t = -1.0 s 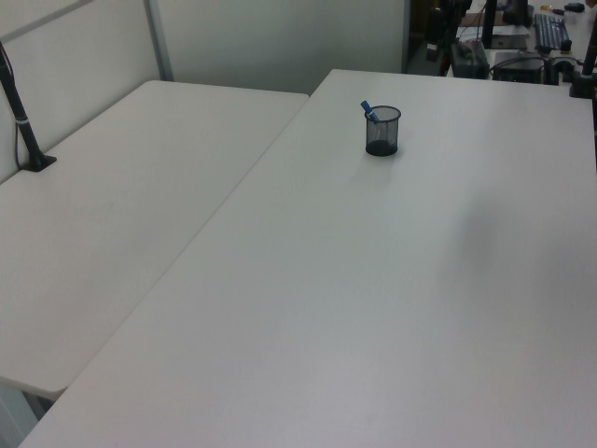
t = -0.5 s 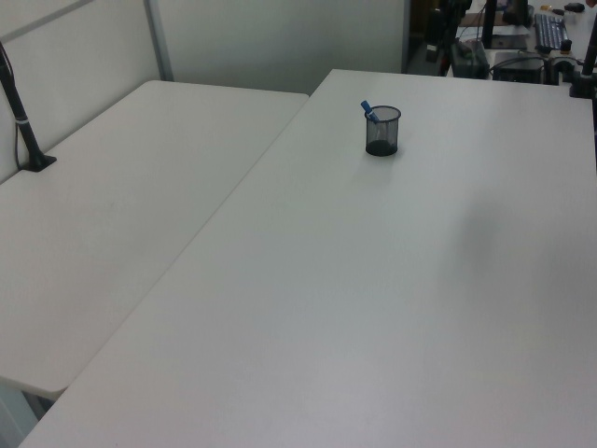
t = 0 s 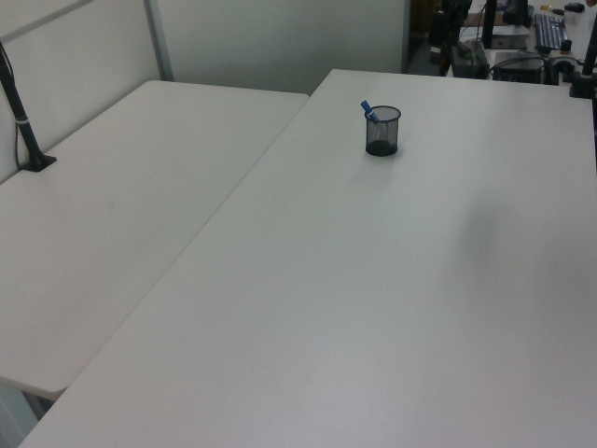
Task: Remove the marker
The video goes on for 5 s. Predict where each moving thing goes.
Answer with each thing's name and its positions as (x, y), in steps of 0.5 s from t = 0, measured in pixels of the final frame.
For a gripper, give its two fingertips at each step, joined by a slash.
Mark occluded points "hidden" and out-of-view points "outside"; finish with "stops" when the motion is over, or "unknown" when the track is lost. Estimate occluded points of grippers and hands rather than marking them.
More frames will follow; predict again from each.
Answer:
blue and white marker: (378, 124) (378, 124) (378, 124) (377, 124) (376, 124) (372, 107) (400, 72) (413, 122) (410, 164) (401, 183) (399, 187)
gripper: (451, 45)/(436, 63) (432, 49)/(426, 68) (398, 68)/(386, 86) (375, 87)/(361, 104) (364, 109)/(357, 118) (358, 98)/(355, 102) (385, 56)/(382, 58) (411, 111)/(408, 114) (386, 160)/(383, 163) (382, 172)/(374, 180) (382, 146)/(366, 162)

